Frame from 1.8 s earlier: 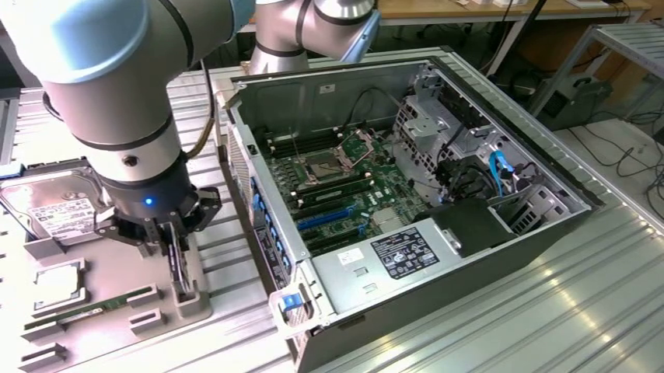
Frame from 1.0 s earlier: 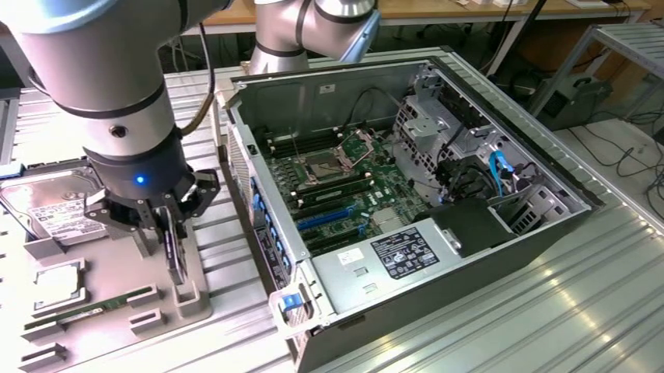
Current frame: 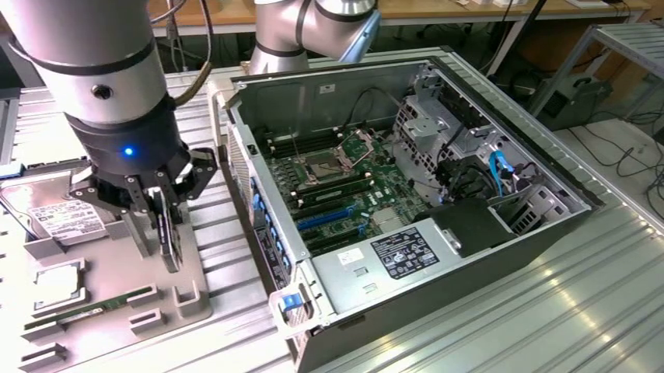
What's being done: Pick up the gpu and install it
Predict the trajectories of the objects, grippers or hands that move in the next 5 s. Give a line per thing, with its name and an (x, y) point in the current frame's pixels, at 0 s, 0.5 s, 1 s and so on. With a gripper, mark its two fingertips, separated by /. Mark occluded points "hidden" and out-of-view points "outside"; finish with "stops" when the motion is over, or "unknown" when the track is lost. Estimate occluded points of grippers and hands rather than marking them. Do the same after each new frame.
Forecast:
graphics card with black fan: (167, 228) (163, 216) (160, 208) (158, 200) (156, 193) (154, 186) (152, 179) (150, 172) (147, 164) (149, 154) (173, 142)
gripper: (177, 220)/(160, 223) (173, 209)/(156, 212) (170, 200)/(152, 203) (167, 192)/(149, 196) (165, 186)/(147, 190) (164, 181)/(145, 184) (161, 174)/(142, 178) (159, 167)/(139, 170) (156, 159)/(136, 162) (153, 149)/(132, 152) (152, 134)/(130, 137)

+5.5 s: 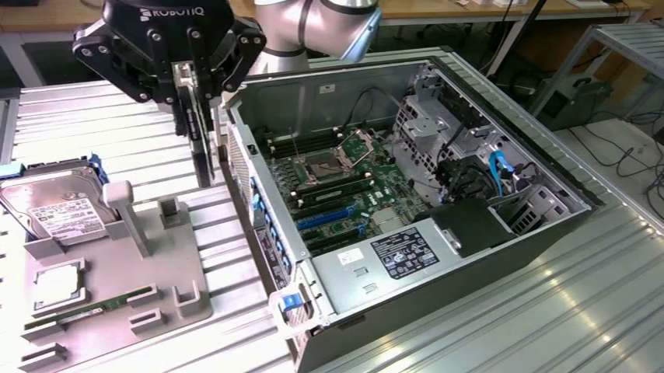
graphics card with black fan: (197, 130) (214, 127) (232, 124) (249, 121) (257, 120) (263, 119) (269, 119) (275, 118) (281, 118) (288, 117) (294, 116)
gripper: (198, 127)/(178, 130) (236, 122)/(217, 124) (253, 119)/(235, 122) (258, 118)/(241, 121) (264, 118)/(247, 120) (269, 117)/(251, 120) (273, 117)/(256, 119) (277, 116)/(261, 119) (284, 115)/(267, 118) (291, 114)/(275, 117) (297, 113)/(280, 116)

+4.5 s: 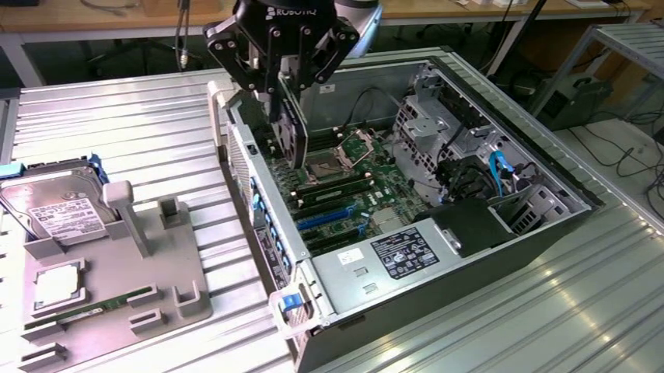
graphics card with black fan: (288, 117) (294, 116) (300, 116) (304, 115) (309, 115) (313, 114) (318, 113) (322, 113) stops
gripper: (291, 114)/(275, 117) (297, 113)/(280, 116) (301, 113)/(285, 115) (306, 112)/(290, 114) (310, 111)/(295, 114) (315, 111)/(300, 113) (319, 110)/(304, 112) (323, 109)/(308, 112) stops

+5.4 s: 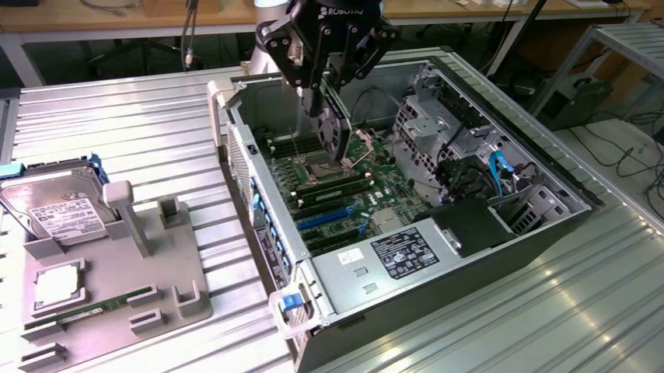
graphics card with black fan: (328, 112) (331, 111) (334, 110) (338, 110) (341, 110) (345, 109) (349, 109) (354, 108) (358, 107) (362, 106) (366, 105)
gripper: (328, 109)/(313, 111) (330, 108)/(316, 111) (334, 108)/(319, 111) (337, 107)/(322, 110) (341, 107)/(327, 110) (345, 106)/(331, 109) (349, 105)/(335, 108) (353, 105)/(339, 108) (357, 104)/(344, 107) (360, 104)/(347, 107) (364, 103)/(351, 106)

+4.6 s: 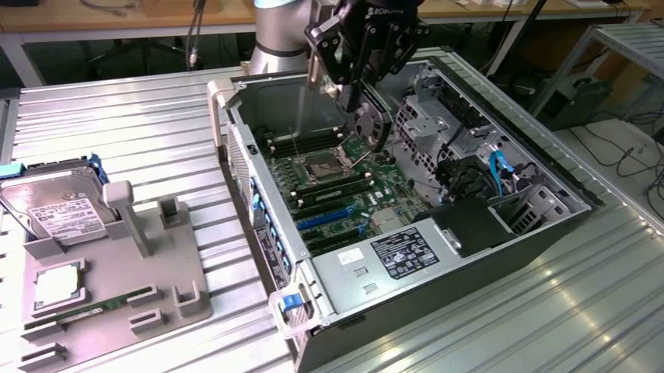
graphics card with black fan: (363, 106) (366, 105) (370, 104) (376, 104) (381, 103) (388, 101) stops
gripper: (361, 104)/(348, 107) (365, 103)/(352, 106) (368, 103)/(355, 106) (374, 102)/(361, 105) (380, 102)/(368, 105) (390, 101)/(378, 104) stops

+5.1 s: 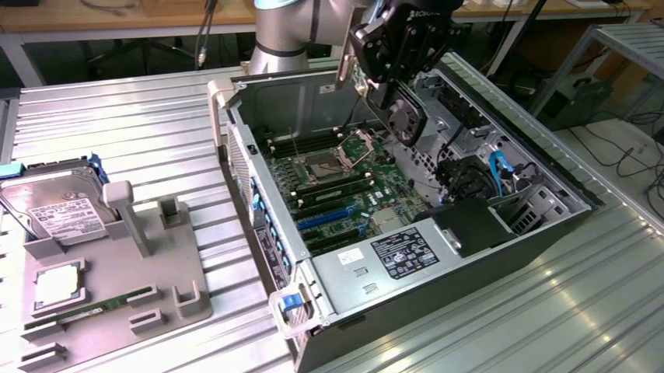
graphics card with black fan: (392, 100) (390, 99) (389, 98) (387, 98) (385, 97) (383, 96) (381, 95) (379, 94) stops

